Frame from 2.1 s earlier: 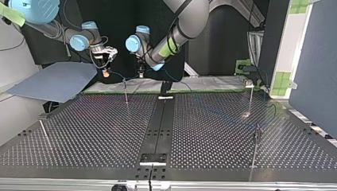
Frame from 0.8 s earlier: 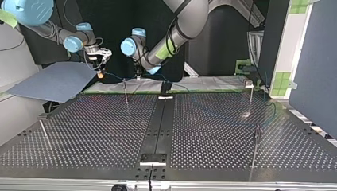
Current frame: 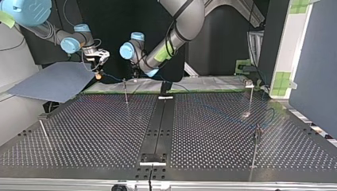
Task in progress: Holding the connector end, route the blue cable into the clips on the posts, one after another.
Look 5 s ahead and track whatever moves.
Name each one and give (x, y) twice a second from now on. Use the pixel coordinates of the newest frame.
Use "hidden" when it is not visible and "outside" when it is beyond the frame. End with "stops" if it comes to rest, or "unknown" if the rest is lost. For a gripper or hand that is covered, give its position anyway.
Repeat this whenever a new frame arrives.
robot's left gripper: (135, 80) (134, 80) (134, 81) (135, 84) (132, 80) (134, 77) (131, 75) (128, 75) (130, 80) (135, 81) (136, 83)
robot's right gripper: (100, 74) (100, 75) (99, 77) (99, 79) (100, 75) (98, 71) (100, 70) (96, 74) (97, 77) stops

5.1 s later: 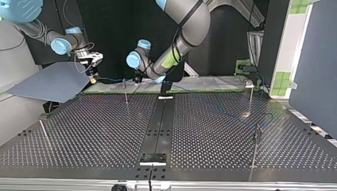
blue cable: (195, 95) (195, 95) (195, 95) (195, 94) (193, 97) (192, 100) (191, 101) (193, 96) (195, 92) (196, 89) (196, 86)
robot's left gripper: (136, 84) (136, 85) (134, 85) (135, 88) (136, 93) (137, 95) (139, 98) (137, 97) (133, 98) (137, 93) (135, 89)
robot's right gripper: (95, 79) (97, 77) (97, 78) (96, 81) (94, 84) (92, 88) (90, 92) (92, 92) stops

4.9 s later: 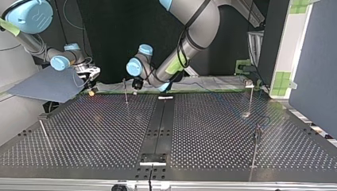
blue cable: (197, 84) (194, 93) stops
robot's left gripper: (136, 90) (141, 81) (136, 76) (129, 75) (128, 75) (127, 75) (126, 75) (126, 74) (127, 73) (126, 76) (136, 82)

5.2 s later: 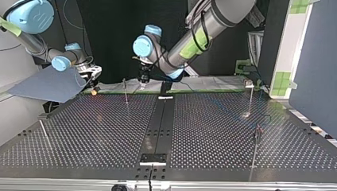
blue cable: (192, 92) (192, 92) (192, 91) (192, 91) (190, 93) (189, 95) (189, 96) stops
robot's left gripper: (142, 85) (147, 80) (154, 74) (160, 65) (168, 55) (177, 42) (180, 37) (175, 39) stops
robot's right gripper: (96, 90) (96, 90) (96, 89) (96, 88) (89, 91) (82, 97) (90, 99) (90, 104) (88, 106) stops

